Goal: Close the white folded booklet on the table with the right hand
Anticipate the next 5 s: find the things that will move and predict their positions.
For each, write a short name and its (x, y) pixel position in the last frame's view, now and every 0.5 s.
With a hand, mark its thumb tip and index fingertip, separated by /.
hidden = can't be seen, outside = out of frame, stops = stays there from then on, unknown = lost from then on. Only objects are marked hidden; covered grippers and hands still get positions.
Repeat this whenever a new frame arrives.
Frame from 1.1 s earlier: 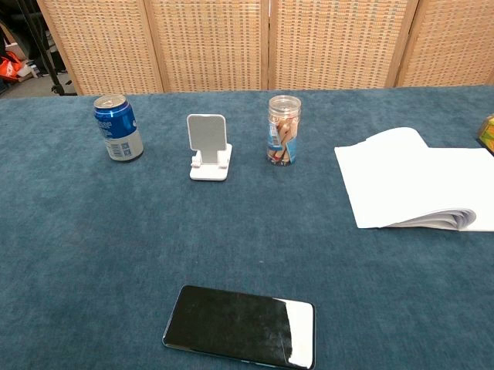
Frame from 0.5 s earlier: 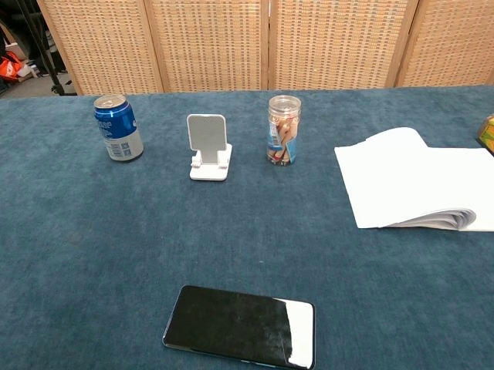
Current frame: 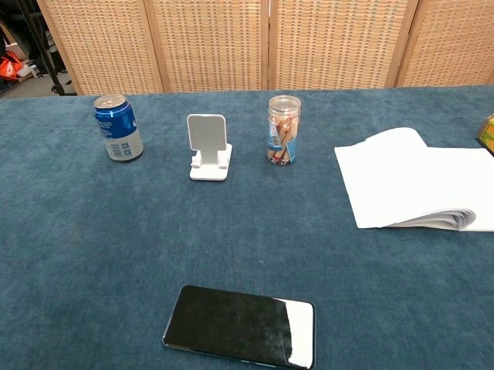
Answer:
white booklet with yellow spine: (427, 185) (427, 185) (427, 185) (427, 185) (427, 185) (427, 185) (427, 185) (429, 180) (432, 171) (437, 164) (446, 158)
right robot hand: outside (486, 224)/(453, 138) (414, 224)/(395, 140) (415, 225)/(399, 145) (412, 229)/(398, 152) (406, 229)/(392, 154) (403, 229)/(390, 155) (405, 222)/(396, 149) (413, 211)/(409, 141) (425, 202)/(424, 133) (439, 189)/(443, 118)

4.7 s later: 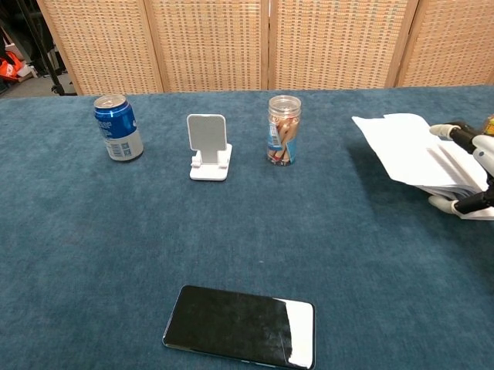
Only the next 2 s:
white booklet with yellow spine: (439, 162) (451, 155) (460, 153) (466, 153) (469, 172)
right robot hand: (429, 199)/(430, 129) (445, 183)/(452, 110) (468, 157)/(482, 79) outside outside

